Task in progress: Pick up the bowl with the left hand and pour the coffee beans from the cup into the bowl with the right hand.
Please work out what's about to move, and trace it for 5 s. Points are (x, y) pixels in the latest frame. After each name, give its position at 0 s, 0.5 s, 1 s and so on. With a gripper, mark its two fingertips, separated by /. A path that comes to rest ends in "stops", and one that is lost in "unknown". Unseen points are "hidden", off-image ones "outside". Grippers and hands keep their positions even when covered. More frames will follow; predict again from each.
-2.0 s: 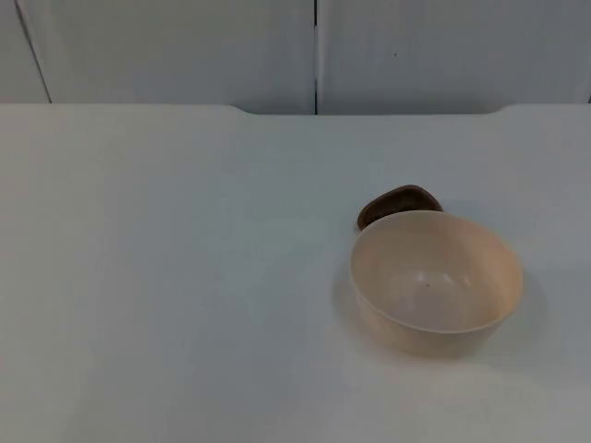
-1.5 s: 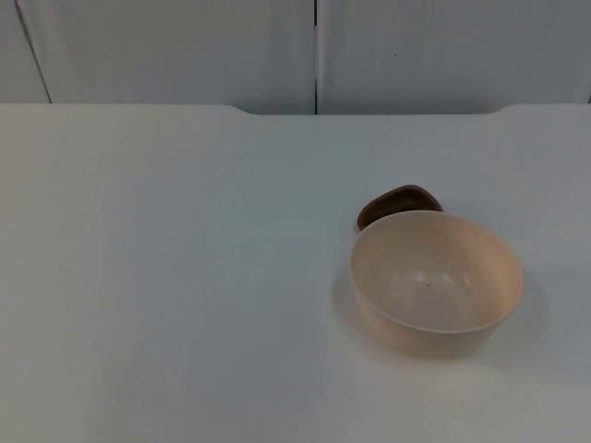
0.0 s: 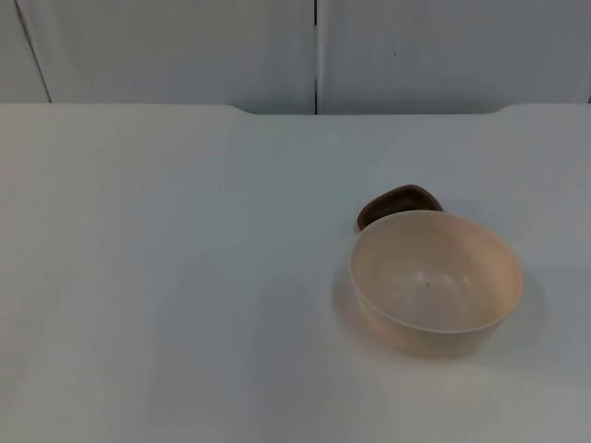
robot's left gripper: outside outside outside/(36, 77) (61, 90)/(157, 64) (178, 82)/(277, 59) (254, 119)/(355, 111) (293, 172)/(391, 179) (300, 208)/(394, 209) (303, 255)/(394, 256) (295, 267)/(380, 265) (300, 275)/(383, 273)

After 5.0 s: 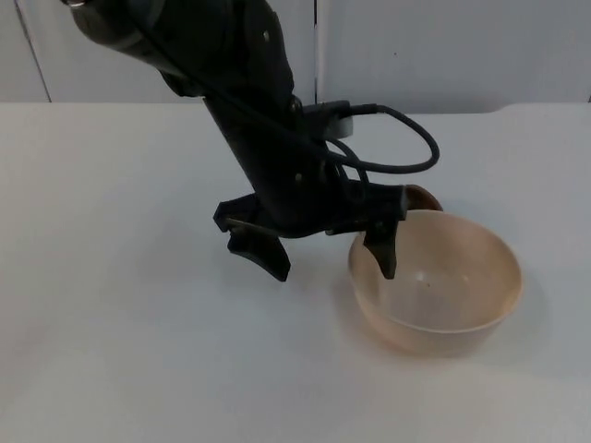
beige plastic bowl: (436, 283) (436, 283) (423, 283) (389, 245) (356, 206) (282, 220) (240, 233) (234, 236) stops
robot's left gripper: (300, 275)/(383, 273) (308, 274)/(377, 272) (339, 273)/(353, 272) (345, 276)/(347, 276) (296, 194)/(298, 194) (200, 214)/(201, 214) (159, 220)/(160, 220) (156, 224)/(158, 224) stops

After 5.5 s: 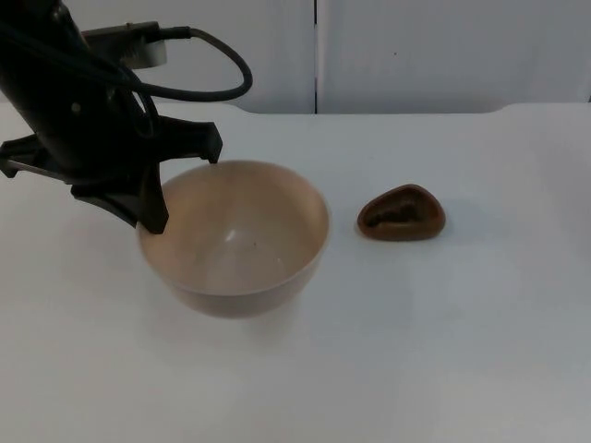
beige plastic bowl: (235, 239) (235, 239) (235, 239) (235, 239) (235, 237) (237, 235) (238, 233) (238, 231) (238, 230) stops
robot's right gripper: outside outside outside (456, 97)/(536, 97) (427, 157)/(499, 151) (426, 172)/(493, 164) (424, 175)/(487, 168) (416, 202)/(472, 196) (413, 211)/(465, 206) (426, 211)/(450, 209) (434, 209)/(443, 208)

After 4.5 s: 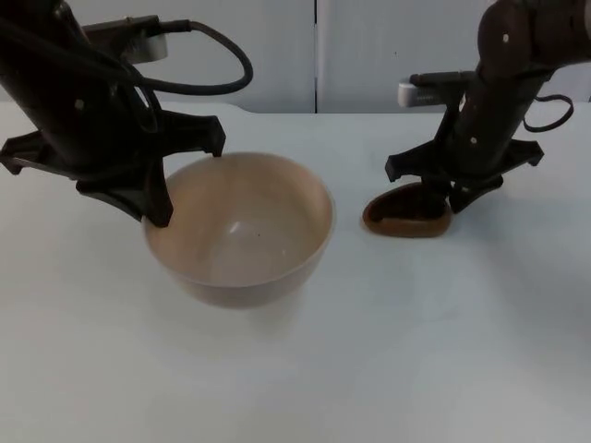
beige plastic bowl: (239, 229) (242, 227) (242, 226) (242, 226) (242, 226) (235, 227) (212, 224) (226, 218) (234, 208) (236, 201) (236, 200)
brown wooden cup: (407, 210) (411, 209) (421, 158) (464, 89) (494, 43) (461, 47) (374, 44) (332, 30) (315, 26) (310, 22) (305, 14)
coffee beans: (401, 212) (404, 209) (414, 161) (455, 92) (484, 48) (452, 54) (364, 54) (322, 43) (303, 42) (296, 43) (287, 40)
robot's left gripper: (161, 219)/(163, 219) (163, 218)/(165, 218) (164, 218)/(165, 217) (164, 217)/(166, 217) (164, 217)/(166, 217) (157, 218)/(158, 218) (130, 218)/(132, 217) (142, 217)/(144, 217) (154, 211)/(155, 211) (156, 206)/(157, 205) (156, 206)/(157, 205)
robot's right gripper: (426, 211)/(450, 209) (434, 209)/(443, 208) (446, 158)/(456, 157) (488, 91)/(499, 89) (525, 37)/(537, 35) (484, 42)/(496, 37) (380, 25)/(392, 19) outside (334, 4)/outside outside outside

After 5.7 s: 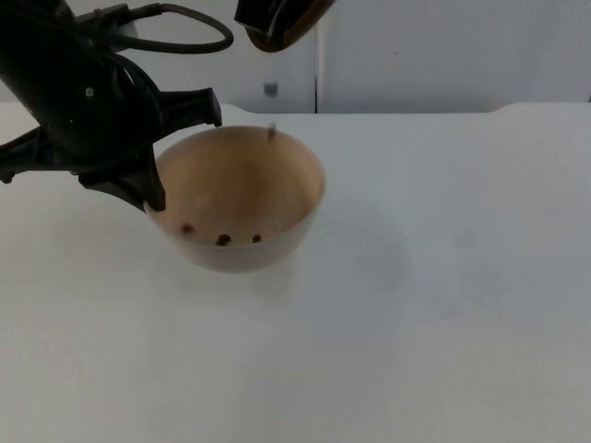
beige plastic bowl: (236, 197) (236, 197) (236, 197) (236, 197) (236, 197) (236, 197) (232, 208) (219, 235) (210, 258) (210, 265) (210, 270)
brown wooden cup: (296, 4) (281, 3) (286, 6) (303, 13) (318, 24) (323, 58) (334, 85) (356, 103) (378, 129) (403, 194) (425, 241)
coffee beans: (274, 37) (251, 156) (238, 212) (233, 226) (228, 238) (227, 237) (222, 248) (210, 275) (201, 298) (202, 305) (204, 310)
robot's left gripper: (156, 203)/(158, 203) (156, 203)/(158, 203) (156, 203)/(158, 203) (156, 203)/(158, 203) (156, 203)/(158, 203) (156, 203)/(158, 203) (156, 203)/(158, 203) (145, 205)/(147, 205) (130, 257)/(132, 257) (131, 258)/(132, 258) (135, 269)/(137, 269)
robot's right gripper: outside outside outside outside outside (340, 28)/(351, 18) (356, 69)/(368, 65) (379, 74)/(390, 72) (399, 121)/(410, 118) (426, 200)/(437, 198) (457, 248)/(468, 247)

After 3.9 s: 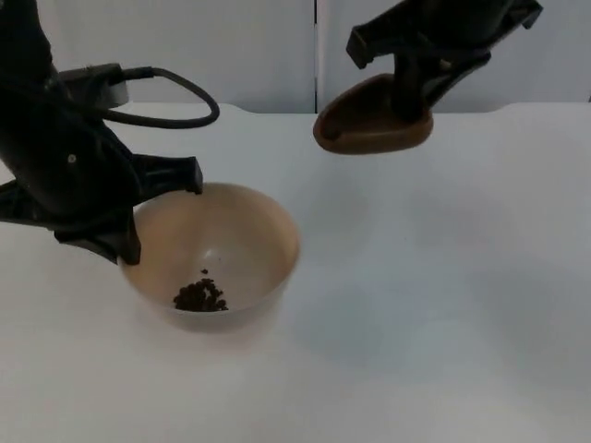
beige plastic bowl: (210, 257) (210, 263) (211, 269) (210, 273) (210, 277) (209, 280) (207, 281) stops
brown wooden cup: (373, 116) (398, 181) (421, 237) (439, 257) (457, 276) (464, 292) stops
coffee beans: (200, 297) (202, 304) (204, 310) (206, 313) (208, 315) (208, 317) (206, 318) stops
robot's left gripper: (130, 253)/(132, 253) (130, 250)/(132, 250) (135, 267)/(136, 267) (138, 285)/(139, 285) (136, 284)/(138, 284) (135, 284)/(136, 284) (130, 287)/(136, 286) (92, 295)/(165, 289) (78, 147)/(157, 134) outside outside
robot's right gripper: (396, 108)/(407, 105) (419, 185)/(430, 183) (450, 239)/(461, 238) (462, 254)/(473, 253) (494, 283)/(505, 282) (494, 286)/(505, 286) (482, 288)/(516, 287) (470, 277)/(519, 276) (503, 110)/(558, 112) outside outside

